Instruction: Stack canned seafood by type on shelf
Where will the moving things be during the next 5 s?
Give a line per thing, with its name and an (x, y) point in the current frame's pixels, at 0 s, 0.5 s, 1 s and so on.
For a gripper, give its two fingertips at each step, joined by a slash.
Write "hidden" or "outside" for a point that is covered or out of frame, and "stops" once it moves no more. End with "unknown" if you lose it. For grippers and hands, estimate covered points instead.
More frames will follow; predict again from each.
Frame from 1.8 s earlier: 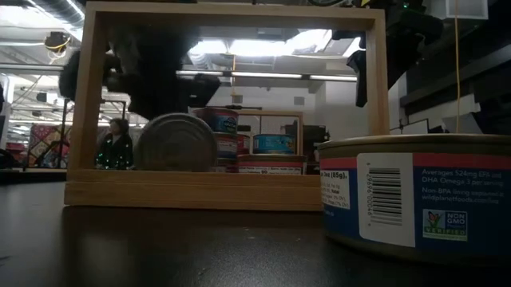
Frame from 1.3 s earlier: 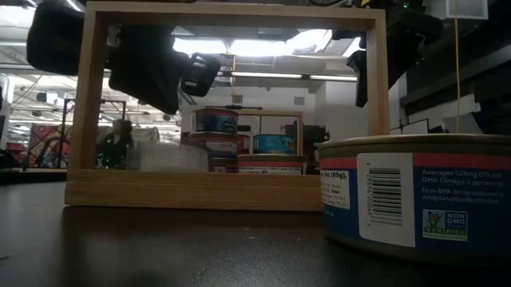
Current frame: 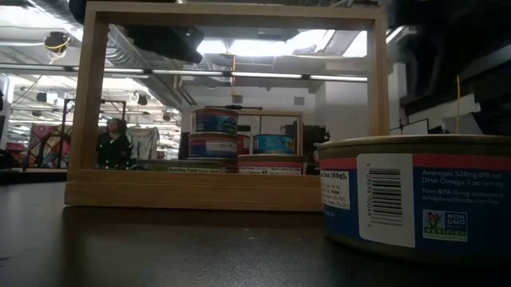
light blue and yellow can: hidden hidden hidden hidden hidden hidden hidden hidden hidden (317, 136) (304, 119)
right gripper: (419, 96)/(399, 56) outside outside outside outside outside outside (449, 159)/(438, 149) (382, 159)/(374, 148) (340, 141)/(334, 133) (314, 113)/(309, 108)

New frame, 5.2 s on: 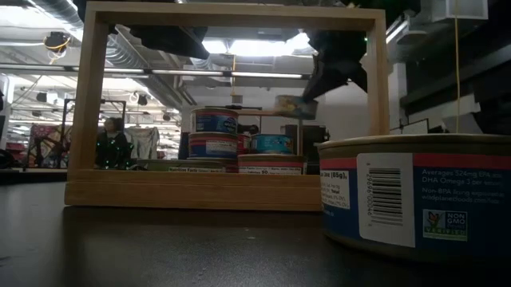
light blue and yellow can: (295, 108) (276, 113) (275, 121) (275, 124) stops
right gripper: (306, 101)/(302, 96) (287, 109)/(283, 104) (287, 116)/(283, 112) (286, 116)/(281, 112) (285, 110)/(281, 102) (297, 99)/(293, 89) (328, 82)/(323, 72) outside outside outside outside

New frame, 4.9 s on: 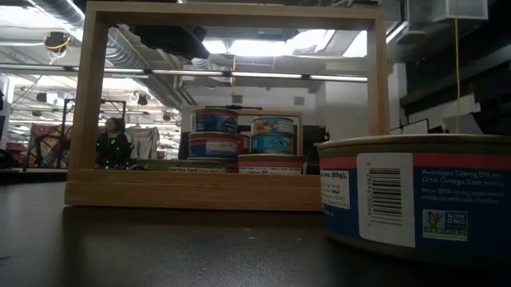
green-label can: hidden hidden hidden hidden hidden hidden hidden hidden (382, 114) (368, 97) (343, 84)
left gripper: (208, 57)/(205, 32) (208, 57)/(205, 32) (208, 57)/(205, 32) (208, 57)/(205, 32) (208, 57)/(205, 32) (208, 57)/(205, 32) (208, 57)/(205, 32) (208, 57)/(205, 32) (185, 38)/(182, 16) (208, 19)/(202, 5) (258, 56)/(262, 41)
right gripper: outside outside outside (449, 72)/(479, 68) (436, 75)/(479, 120) (455, 143)/(487, 143) (442, 150)/(464, 150) (426, 144)/(440, 142) (398, 111)/(395, 106) (384, 88)/(376, 81) (364, 75)/(356, 67)

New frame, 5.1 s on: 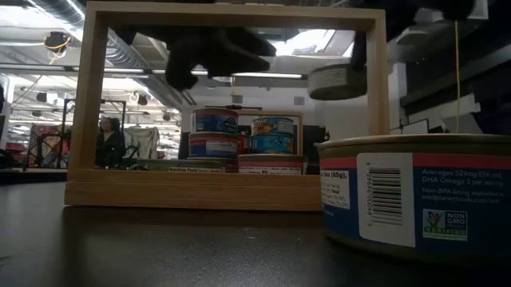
green-label can: (182, 172) (182, 172) (182, 172) (182, 172) (182, 172) (182, 172) (182, 172) (164, 172) (125, 173) (120, 173) (120, 173)
light blue and yellow can: (272, 126) (272, 126) (272, 126) (272, 126) (272, 126) (272, 126) (272, 126) (270, 125) (265, 123) stops
green-label can: (338, 82) (306, 82) (290, 79) (284, 79) (279, 78) (276, 77) (254, 91) (224, 93) (186, 81) (199, 47) (106, 37)
blue and red Wild Planet can: (423, 199) (423, 199) (423, 199) (423, 199) (423, 199) (423, 199) (423, 199) (426, 200) (432, 201) (437, 203) (437, 203)
wooden shelf: (228, 108) (228, 108) (228, 108) (228, 108) (228, 108) (228, 108) (228, 108) (210, 107) (172, 105) stops
left gripper: (268, 66)/(275, 51) (272, 79)/(280, 60) (273, 79)/(280, 59) (271, 81)/(275, 59) (270, 83)/(270, 58) (269, 79)/(263, 54) (247, 91)/(242, 61) (216, 92)/(216, 61) (174, 78)/(177, 48) (192, 45)/(189, 15) (80, 26)/(100, 0)
right gripper: (359, 73)/(352, 65) (322, 68)/(317, 60) (303, 65)/(300, 57) (295, 62)/(293, 55) (288, 59)/(285, 53) (288, 57)/(284, 51) (291, 57)/(282, 52) (291, 57)/(282, 52) (291, 57)/(283, 52) (291, 53)/(284, 48) (291, 38)/(284, 33)

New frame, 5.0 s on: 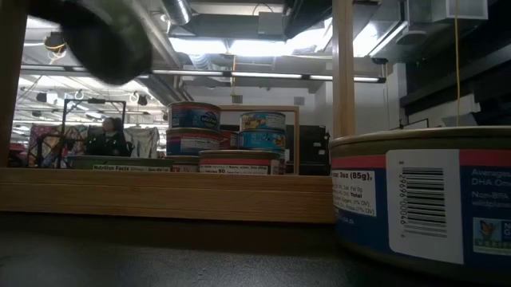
green-label can: (120, 173) (128, 173) (168, 173) (197, 173) (214, 173) (226, 173) (231, 173) stops
green-label can: (106, 37) (103, 95) (145, 116) (188, 116) (209, 128) (223, 135) (233, 143) (238, 150) stops
wooden shelf: (171, 105) (178, 105) (212, 105) (242, 105) (263, 106) (276, 112) (283, 115) stops
left gripper: (80, 26)/(100, 0) (67, 85)/(87, 51) (120, 122)/(131, 77) (164, 122)/(170, 79) (186, 131)/(196, 93) (201, 142)/(214, 106) (212, 145)/(225, 114) (215, 135)/(229, 114) (213, 117)/(222, 97) (209, 107)/(211, 88) (198, 96)/(198, 77)
right gripper: (291, 38)/(284, 33) (270, 25)/(266, 18) (269, 25)/(265, 18) (268, 22)/(265, 16) (268, 22)/(265, 15) (268, 24)/(264, 18) (269, 25)/(265, 19) (270, 26)/(266, 19) outside outside outside

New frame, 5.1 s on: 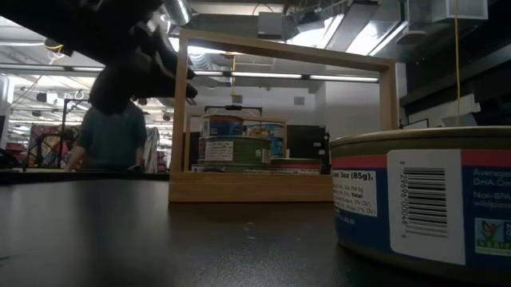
blue and red Wild Planet can: (437, 203) (435, 203) (434, 203) (432, 203) (367, 195) (309, 189) (279, 178) (241, 151) (207, 139) (199, 135) (192, 132)
left gripper: (196, 94)/(195, 75) (187, 81)/(174, 59) (177, 68)/(153, 44) (167, 54)/(132, 28) outside outside outside outside (126, 79)/(181, 51) (131, 83)/(184, 56) (134, 86)/(187, 61)
right gripper: outside outside outside (507, 159)/(491, 140) (437, 165)/(421, 143) (372, 168)/(356, 145) (323, 151)/(310, 129) (264, 107)/(252, 91) (218, 86)/(207, 74) (206, 81)/(195, 70) (196, 77)/(185, 67)

